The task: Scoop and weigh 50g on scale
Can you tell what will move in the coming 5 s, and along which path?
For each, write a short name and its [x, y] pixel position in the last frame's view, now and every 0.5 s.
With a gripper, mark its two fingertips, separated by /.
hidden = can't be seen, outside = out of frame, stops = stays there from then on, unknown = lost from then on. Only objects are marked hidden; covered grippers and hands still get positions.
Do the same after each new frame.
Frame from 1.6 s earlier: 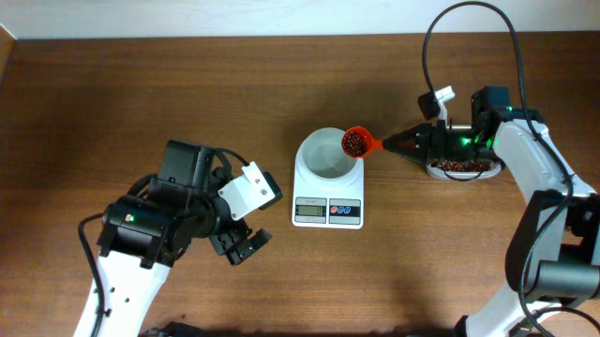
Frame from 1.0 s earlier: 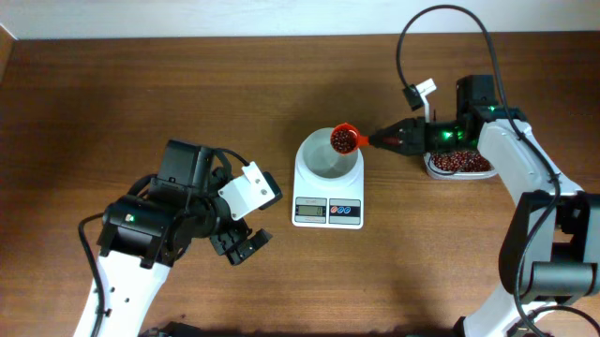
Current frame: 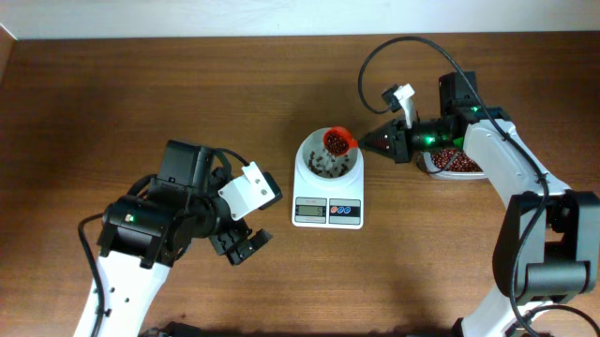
orange measuring scoop: [345, 141] [343, 142] [342, 142] [341, 141] [341, 141] [344, 141] [345, 143] [342, 144] [338, 146] [336, 146] [331, 150]
robot's right gripper: [360, 142]/[360, 142] [357, 141]/[357, 141] [357, 141]/[357, 141] [357, 141]/[357, 141] [355, 142]/[355, 142] [358, 142]/[358, 142] [357, 143]/[358, 143] [357, 144]/[357, 144] [354, 146]/[354, 146] [349, 146]/[349, 146] [345, 148]/[346, 148]

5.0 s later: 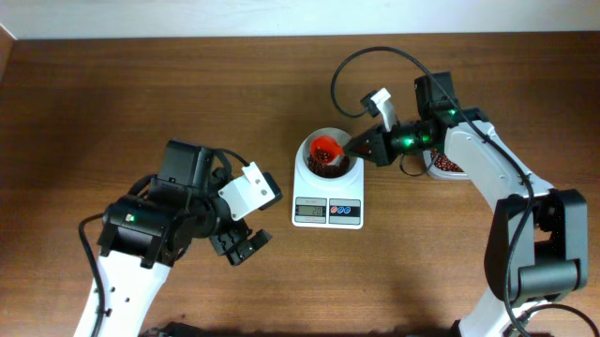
orange measuring scoop: [331, 150] [333, 150] [334, 151] [336, 152] [338, 145] [342, 137] [339, 133] [345, 128] [434, 135] [464, 148] [462, 155]
robot's right gripper: [345, 148]/[346, 148] [347, 149]/[347, 149] [349, 148]/[349, 148] [351, 152]/[351, 152] [353, 144]/[353, 144] [355, 142]/[355, 142] [344, 146]/[345, 146] [357, 135]/[357, 135] [468, 132]/[469, 132] [467, 157]/[467, 157] [472, 157]/[473, 157]

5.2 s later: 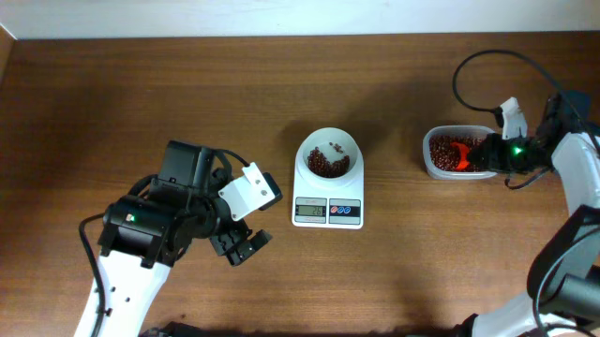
orange measuring scoop: [464, 155] [466, 158] [470, 157] [474, 155] [465, 150] [436, 141] [376, 144] [347, 141] [345, 134] [339, 136] [338, 135]
robot's right gripper: [467, 157]/[467, 157] [476, 162]/[476, 162] [482, 155]/[482, 155] [492, 159]/[492, 159] [492, 155]/[492, 155] [467, 145]/[467, 145] [391, 147]/[391, 147] [365, 137]/[365, 137] [357, 138]/[357, 137] stops

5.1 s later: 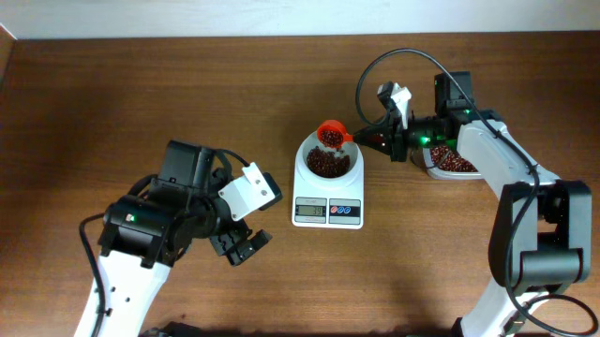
orange measuring scoop: [338, 135] [338, 135] [349, 130] [382, 117] [409, 110] [408, 112] [366, 118] [353, 123] [349, 127] [346, 132] [343, 130]
robot's right gripper: [355, 136]/[355, 136] [355, 136]/[355, 136] [354, 135]/[354, 135] [418, 116]/[418, 116] [427, 116]/[427, 116] [427, 117]/[427, 118] [382, 120]/[382, 120] [378, 121]/[378, 121] [365, 131]/[365, 131] stops

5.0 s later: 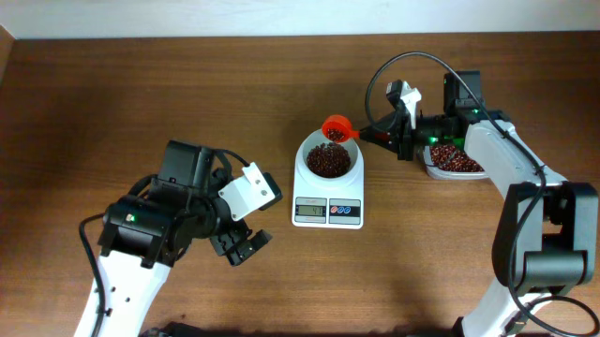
orange measuring scoop: [343, 130] [344, 131] [344, 131] [342, 133] [366, 126] [428, 103] [475, 149] hidden hidden hidden [462, 209]
robot's right gripper: [361, 133]/[361, 133] [361, 134]/[361, 134] [360, 133]/[360, 133] [358, 133]/[358, 133] [357, 135]/[357, 135] [442, 110]/[442, 110] [485, 151]/[486, 151] [484, 147]/[484, 147] [474, 142]/[474, 142] [458, 163]/[458, 163] [477, 200]/[477, 200]

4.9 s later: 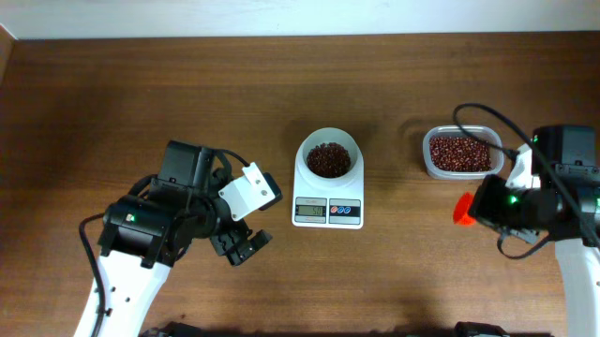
orange measuring scoop: [467, 209] [444, 212] [434, 219] [424, 224] [447, 227] [443, 227] [447, 222] stops
robot's right gripper: [474, 208]/[474, 208] [450, 211]/[450, 211] [438, 218]/[444, 223] [426, 220]/[462, 248] [447, 226]/[447, 226] [415, 230]/[451, 257] [443, 175]/[482, 199] [449, 168]/[499, 171] [452, 179]/[507, 175] [443, 195]/[497, 187] [441, 202]/[495, 194]

